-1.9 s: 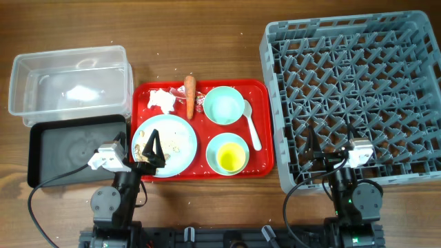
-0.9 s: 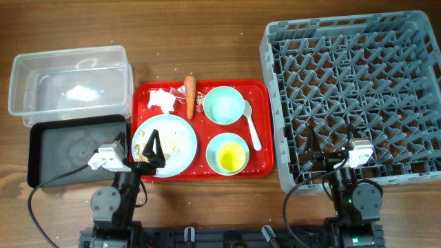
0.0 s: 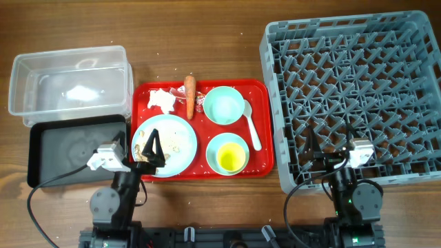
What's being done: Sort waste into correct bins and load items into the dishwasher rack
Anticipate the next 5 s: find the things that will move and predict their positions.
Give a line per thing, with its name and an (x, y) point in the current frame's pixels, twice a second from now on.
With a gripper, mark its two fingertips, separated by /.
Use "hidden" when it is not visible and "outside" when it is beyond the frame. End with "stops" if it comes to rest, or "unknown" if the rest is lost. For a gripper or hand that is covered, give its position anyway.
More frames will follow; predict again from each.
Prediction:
yellow cup: (231, 157) (231, 157) (231, 157) (231, 157) (231, 154) (225, 131) (227, 96) (230, 89) (228, 89) (260, 98) (323, 124)
robot's left gripper: (123, 131)/(154, 130) (111, 113)/(146, 109) (123, 79)/(159, 68) (178, 125)/(210, 124) (211, 150)/(225, 153) (211, 138)/(211, 138) (210, 97)/(210, 97) (216, 98)/(216, 98) (216, 96)/(216, 96) (207, 101)/(216, 83) (193, 95)/(204, 77)
robot's right gripper: (311, 127)/(346, 125) (311, 125)/(349, 115) (305, 96)/(341, 98) (293, 93)/(326, 97) (295, 92)/(328, 99) (295, 92)/(328, 99) (265, 87)/(285, 80) (236, 99)/(242, 81) (238, 101)/(240, 88) (267, 91)/(277, 83) (327, 132)/(348, 141)

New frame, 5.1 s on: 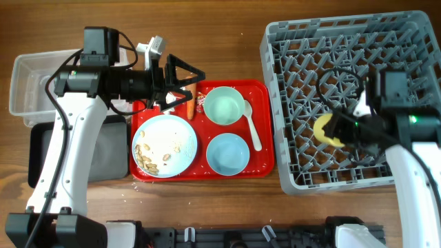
yellow cup: (330, 130) (320, 127) (322, 123) (322, 123) hidden (322, 123) (322, 123) (322, 123) (322, 123) hidden (322, 123)
mint green bowl: (224, 105) (224, 105) (224, 105) (225, 106) (253, 77) (381, 52) (383, 54) (366, 52) hidden (338, 81) (338, 81)
robot's left gripper: (192, 95)/(204, 77) (190, 95)/(203, 78) (149, 104)/(173, 89) (88, 105)/(125, 82) stops
robot's right gripper: (328, 128)/(349, 137) (312, 113)/(338, 125) (249, 107)/(270, 105) (241, 112)/(249, 113) (267, 85)/(268, 85) (405, 69)/(406, 69) (389, 50)/(389, 50) (374, 57)/(375, 57) (344, 67)/(368, 65) (244, 126)/(263, 120) (245, 150)/(248, 150)

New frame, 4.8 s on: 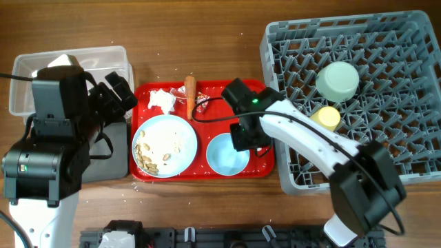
light blue bowl: (227, 154) (229, 140) (364, 45) (403, 54) (410, 58) (394, 59) (375, 59) stops
white spoon: (252, 124) (252, 124) (252, 124) (252, 124) (252, 124) (252, 124) (252, 124) (251, 124) (251, 121) (269, 104) (291, 86)
robot's right gripper: (241, 148)/(253, 146) (250, 136)/(250, 136) (395, 65)/(395, 65) (435, 64)/(436, 64) (426, 57)/(427, 57) (377, 53)/(401, 46) (302, 54)/(337, 43) (237, 122)/(257, 119) (249, 130)/(249, 130) (275, 83)/(276, 83) (281, 83)/(298, 81)

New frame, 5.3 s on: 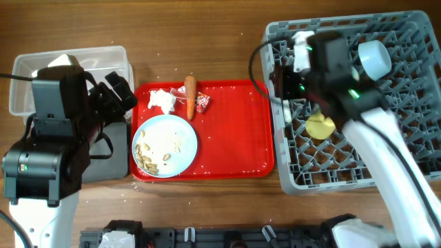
orange carrot: (190, 96) (190, 96) (190, 96) (190, 96) (190, 96) (190, 96) (190, 96) (190, 96) (189, 94) (150, 107) (99, 148)
robot's left gripper: (87, 105)/(124, 82) (87, 105)/(124, 82) (87, 105)/(124, 82) (87, 105)/(124, 82) (87, 105)/(124, 82) (87, 105)/(124, 82) (115, 84)/(150, 65) (187, 97)/(207, 96) (191, 96)/(192, 96) (145, 101)/(147, 100) (89, 154)/(90, 151)
robot's right gripper: (271, 76)/(293, 73) (286, 110)/(325, 98) (324, 123)/(371, 113) (308, 136)/(347, 129) (303, 131)/(340, 124) stops

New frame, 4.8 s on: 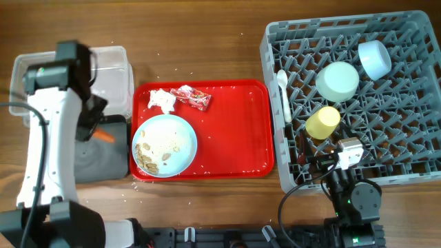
orange carrot: (94, 132) (104, 164) stops
crumpled white napkin: (162, 101) (162, 101) (162, 101) (162, 101) hidden (85, 92) stops
robot's left gripper: (89, 132)/(90, 130) (85, 171)/(93, 145) (145, 94)/(175, 83) (165, 103)/(171, 102) (106, 66)/(107, 66) (148, 77)/(172, 68) (195, 105)/(208, 98) (188, 87)/(198, 81) (190, 103)/(203, 90) (190, 99)/(190, 99) (180, 98)/(204, 81)

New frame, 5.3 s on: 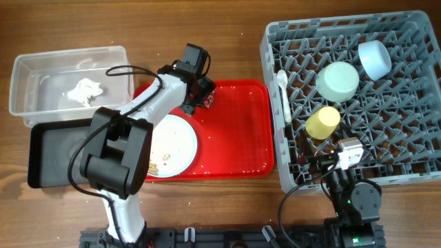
red candy wrapper: (196, 96) (197, 96) (193, 96) (165, 100) hidden hidden (100, 100) (100, 99) hidden hidden (99, 99)
light blue plate: (165, 146) (165, 146) (165, 146) (165, 146) (165, 146) (165, 146) (164, 141) (162, 132) (130, 139) (96, 139) (85, 133)
peanut and rice scraps: (154, 153) (154, 153) (154, 153) (154, 153) (154, 153) (154, 153) (153, 148) (150, 139) (119, 153) (92, 167) (86, 171)
robot's left gripper: (194, 107)/(208, 91) (184, 107)/(195, 100) (188, 100)/(188, 100) (157, 94)/(157, 94) (70, 81)/(72, 76) (134, 107)/(154, 97) (192, 142)/(198, 142) (190, 142)/(190, 142) (160, 128)/(160, 127) (113, 124)/(113, 124) (80, 122)/(80, 122)

